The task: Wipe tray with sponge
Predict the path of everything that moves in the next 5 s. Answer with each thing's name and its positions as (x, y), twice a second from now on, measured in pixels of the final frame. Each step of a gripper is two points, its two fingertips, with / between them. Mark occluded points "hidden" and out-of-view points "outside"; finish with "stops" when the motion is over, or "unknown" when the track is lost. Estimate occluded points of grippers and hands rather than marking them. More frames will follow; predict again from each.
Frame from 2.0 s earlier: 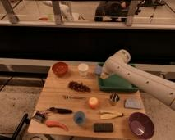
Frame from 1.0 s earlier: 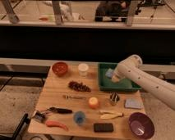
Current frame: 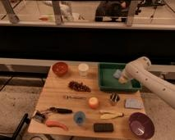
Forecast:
blue sponge: (119, 75) (118, 74) (117, 73) (114, 75) (112, 78) (112, 79) (113, 79) (117, 78) (122, 77) (124, 76) (123, 74)
white robot gripper: (121, 82)/(123, 76) (119, 81)/(122, 75) (118, 80)/(121, 74) (116, 81)/(118, 76) (114, 84)/(116, 78) (114, 84)/(116, 79) (115, 84)/(117, 79) (119, 83)/(121, 78) (123, 83)/(126, 78) (126, 82)/(128, 77) (125, 80)/(127, 75)

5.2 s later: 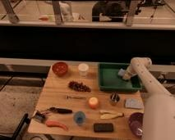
blue sponge: (123, 73) (122, 72) (119, 72) (114, 71) (111, 71) (109, 72) (111, 75) (112, 77) (115, 78) (121, 77) (124, 76)
white robot gripper: (124, 79)/(127, 74) (124, 77)/(126, 72) (120, 77)/(122, 72) (116, 77)/(118, 72) (112, 77)/(115, 72) (111, 78)/(113, 73) (113, 81)/(115, 76) (114, 83)/(116, 77) (117, 83)/(119, 78) (123, 83)/(125, 78) (126, 81)/(128, 76)

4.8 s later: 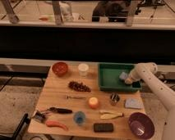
blue sponge: (124, 77) (123, 74) (123, 71) (117, 72) (111, 71) (109, 72) (108, 74) (110, 77) (114, 78) (121, 77) (124, 76)
white robot gripper: (127, 83)/(129, 77) (125, 80)/(127, 75) (125, 76)/(127, 71) (119, 77)/(121, 72) (113, 77)/(115, 72) (111, 77)/(113, 72) (110, 79)/(112, 74) (112, 82)/(114, 77) (116, 84)/(118, 79) (124, 83)/(126, 78) (126, 82)/(128, 76)

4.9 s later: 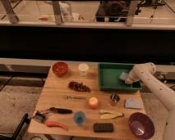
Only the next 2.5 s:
blue sponge: (125, 77) (122, 72) (119, 71) (111, 72) (107, 73) (109, 76)
white robot gripper: (127, 83)/(129, 77) (124, 78)/(126, 73) (120, 76)/(123, 71) (113, 77)/(115, 72) (109, 78)/(111, 73) (112, 81)/(114, 76)

